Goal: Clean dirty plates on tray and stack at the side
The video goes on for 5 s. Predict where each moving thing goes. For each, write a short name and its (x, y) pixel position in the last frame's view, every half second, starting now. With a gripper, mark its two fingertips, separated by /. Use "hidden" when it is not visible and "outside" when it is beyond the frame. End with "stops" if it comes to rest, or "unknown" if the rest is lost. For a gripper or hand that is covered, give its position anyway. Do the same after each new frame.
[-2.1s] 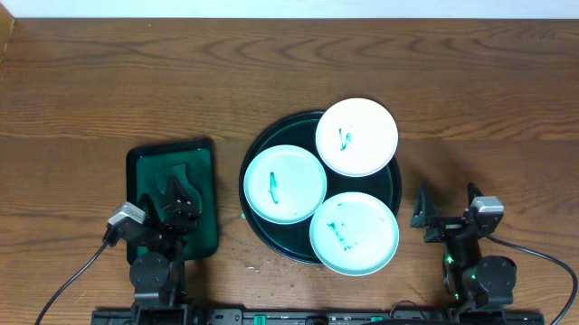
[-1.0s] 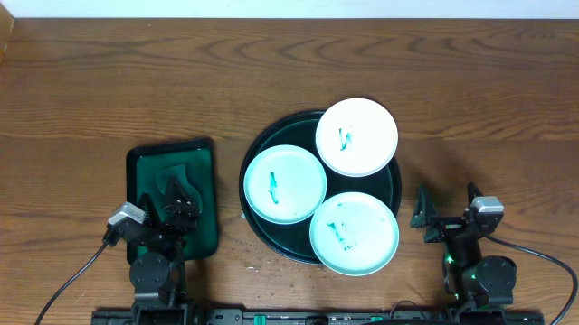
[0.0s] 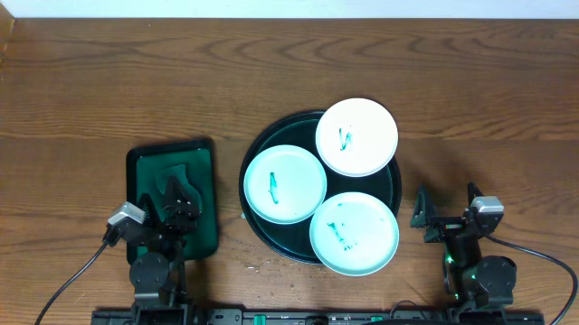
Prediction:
robot's left gripper: (147, 195)/(172, 179) (147, 195)/(172, 179) (147, 195)/(172, 179) (147, 195)/(172, 179) (147, 195)/(172, 179) (156, 194)/(187, 181) (151, 163)/(186, 146) (166, 178)/(203, 161) stops
robot's right gripper: (422, 185)/(468, 184) (422, 185)/(468, 184) (422, 185)/(468, 184) (422, 185)/(468, 184) (422, 185)/(468, 184) (422, 185)/(468, 184) (422, 184)/(468, 184) (413, 187)/(456, 182) (387, 193)/(423, 181) (328, 173)/(365, 160) (300, 182)/(334, 162)

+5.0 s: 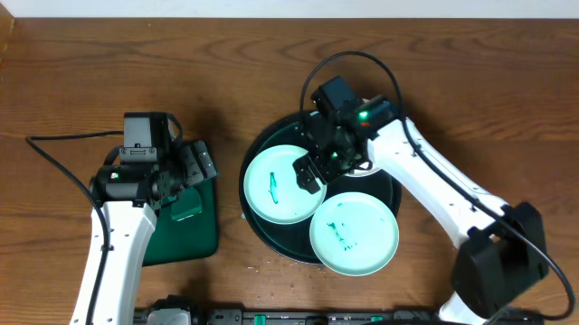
robot's left gripper: (167, 178)/(207, 160) (167, 178)/(207, 160) (167, 178)/(207, 160) (175, 175)/(199, 164) (166, 180)/(188, 170) (166, 195)/(183, 186) (169, 192)/(187, 183) (180, 190)/(181, 189) (177, 179)/(179, 178) (159, 158)/(161, 157) (144, 156)/(146, 155)
robot's right gripper: (300, 182)/(334, 162) (305, 183)/(335, 176) (313, 176)/(322, 174) (320, 181)/(320, 181) stops

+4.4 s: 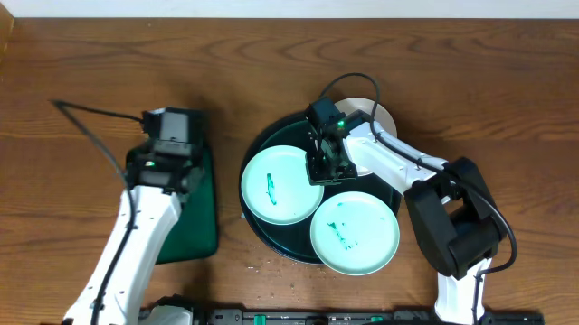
green sponge: hidden hidden hidden (158, 149) (193, 187) (208, 193) (249, 191) (273, 191) (286, 182) (288, 186) (290, 190)
robot's left gripper: (164, 159)/(167, 158) (144, 156)/(147, 155) (144, 156)/(146, 155) (169, 163)/(171, 162) (186, 185)/(188, 184) (200, 187)/(202, 187) (256, 179)/(258, 179) (271, 184)/(273, 183) (297, 177)/(298, 177) (258, 185)/(260, 184) (295, 186)/(298, 186)

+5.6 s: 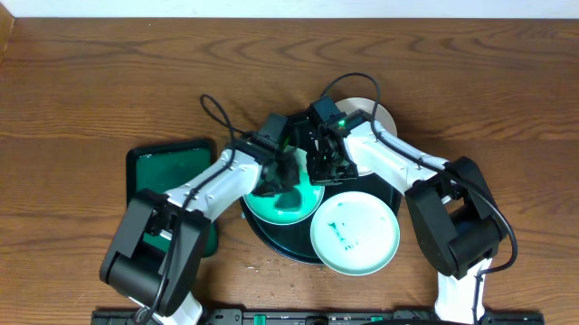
mint green plate: (283, 185) (283, 185) (282, 186) (282, 186) (282, 186) (279, 187) (293, 177) (308, 168) (321, 155) (335, 142) (344, 130)
green sponge: (286, 189) (250, 186) (214, 183) (173, 185) (183, 200) stops
robot's left gripper: (280, 184)/(282, 183) (247, 185)/(249, 184) (216, 169)/(218, 168) (162, 178)/(164, 177) (177, 199)/(179, 198) stops
robot's right gripper: (321, 182)/(321, 182) (321, 182)/(321, 182) (320, 181)/(320, 181) (320, 181)/(320, 181) (319, 181)/(319, 181) (316, 171)/(316, 171) (321, 160)/(321, 160) (339, 144)/(339, 144) (354, 119)/(354, 119) (340, 115)/(340, 115) (340, 110)/(340, 110)

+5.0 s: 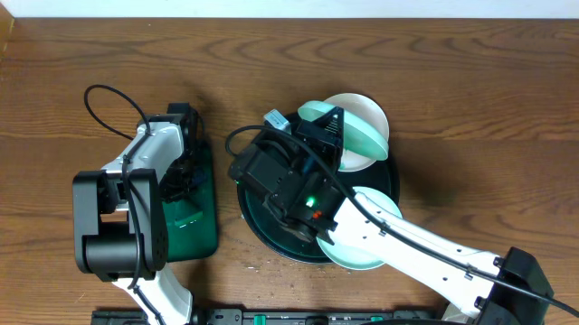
mint green plate: (344, 130) (340, 133) (337, 133) (382, 121) (444, 125) (462, 132) (467, 139) (465, 145) stops
robot's right gripper: (340, 110)/(340, 110) (335, 113)/(335, 113) (334, 113)/(334, 113) (381, 100)/(381, 100) (489, 104)/(489, 104) (531, 135)/(531, 135) (507, 158)/(507, 158) (500, 162)/(520, 174) (429, 96)/(475, 100) (374, 124)/(401, 122) (371, 126)/(375, 126)

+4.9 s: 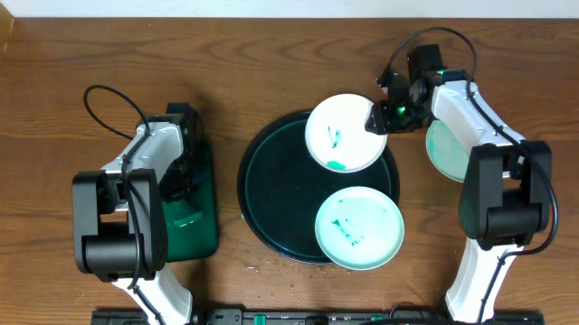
white plate: (346, 133) (335, 140) (301, 168) (301, 170) (289, 158) (301, 160) (306, 159) stops
green sponge: (183, 200) (183, 200) (183, 200) (183, 200) (183, 200) (184, 198) (221, 174) (282, 170) (309, 171) (296, 172) (282, 170)
robot's left gripper: (178, 198)/(180, 196) (178, 198)/(180, 197) (178, 198)/(180, 197) (178, 198)/(180, 197) (178, 198)/(180, 197) (181, 197)/(183, 196) (220, 164)/(222, 163) (293, 165)/(295, 165) (323, 165)/(325, 164) (278, 171)/(280, 170) (286, 159)/(288, 159)
robot's right gripper: (368, 127)/(380, 126) (373, 134)/(373, 134) (332, 154)/(346, 152) (330, 151)/(338, 152) (326, 154)/(326, 154) (340, 155)/(340, 155) (344, 151)/(344, 151) (345, 155)/(345, 155) stops

